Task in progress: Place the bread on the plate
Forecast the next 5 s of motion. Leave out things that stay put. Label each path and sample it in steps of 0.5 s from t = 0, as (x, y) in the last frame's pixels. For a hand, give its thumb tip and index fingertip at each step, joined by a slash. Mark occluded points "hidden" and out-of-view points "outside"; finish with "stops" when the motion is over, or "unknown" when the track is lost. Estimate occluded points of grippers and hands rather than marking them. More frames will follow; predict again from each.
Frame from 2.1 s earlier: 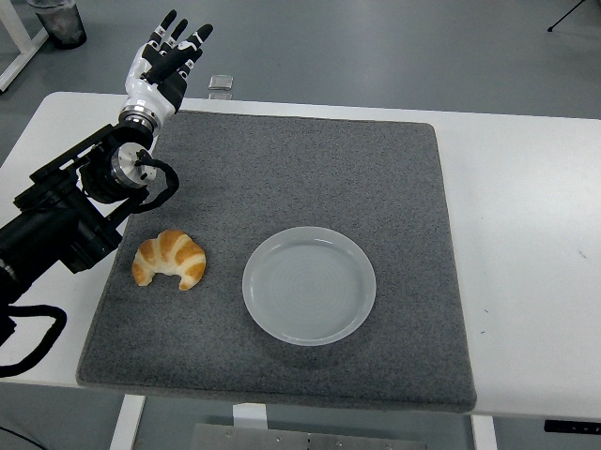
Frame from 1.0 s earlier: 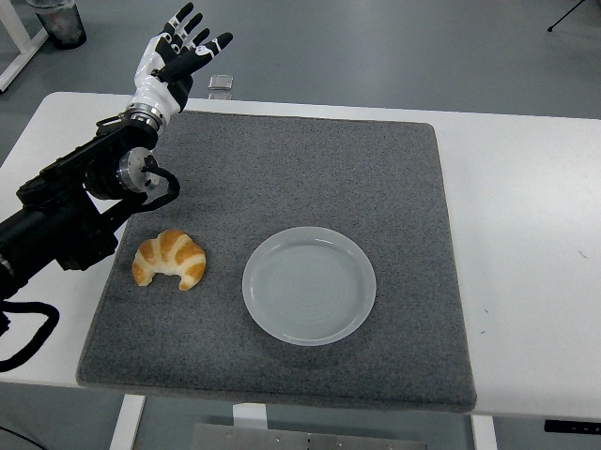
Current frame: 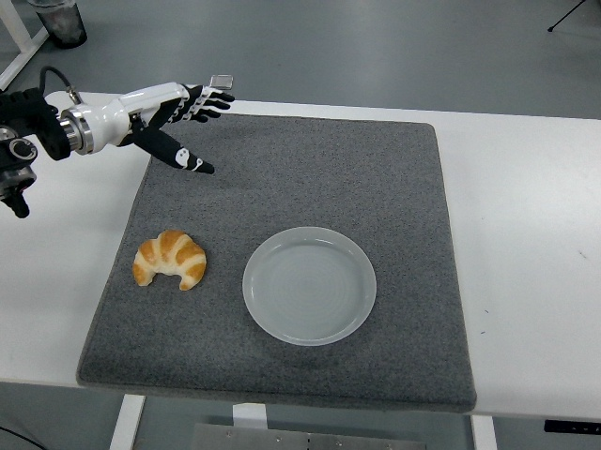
croissant: (169, 259) (169, 259) (169, 259) (169, 259) (169, 259) (169, 259) (169, 259) (169, 259) (167, 256) (171, 235) (185, 177)
black and white robot hand: (212, 171)/(233, 98) (148, 219)/(204, 155) (124, 246)/(193, 191) (127, 262)/(195, 210) (140, 274)/(207, 226) (151, 280)/(217, 234) (159, 286)/(225, 241) (162, 283)/(223, 243) (168, 272)/(207, 252) (174, 249)/(208, 234) (189, 192)/(223, 173)

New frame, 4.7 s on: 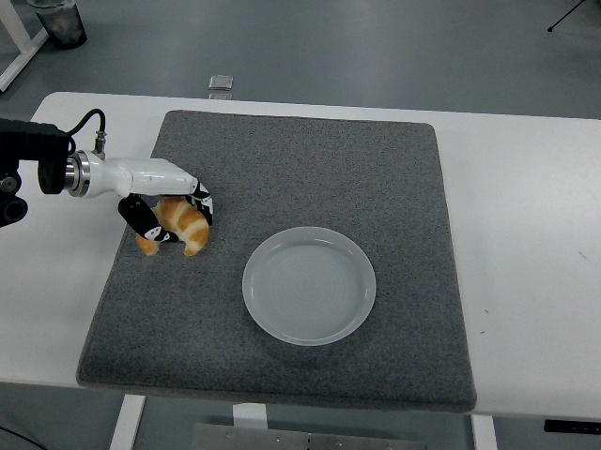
croissant: (174, 225) (191, 151) (226, 117) (296, 167) (306, 229) (302, 265) (296, 276) (293, 276) (300, 275) stops
black and white robot hand: (177, 239)/(210, 223) (196, 166)/(231, 146) (230, 136)/(268, 111) (298, 185)/(340, 167) (307, 244)/(349, 234) (302, 278)/(341, 273) (296, 289)/(333, 285) (293, 288)/(331, 283) (284, 293)/(351, 274) (292, 284)/(372, 254) (332, 203)/(384, 133)

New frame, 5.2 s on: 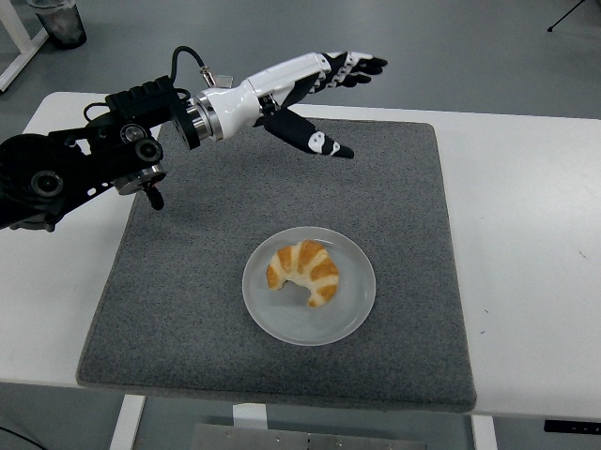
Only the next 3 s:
black and white robot hand: (352, 155)/(386, 63) (262, 26)/(239, 4) (209, 43)/(182, 23) (201, 51)/(173, 33) (198, 57)/(169, 37) (196, 61)/(166, 44) (199, 62)/(169, 45)

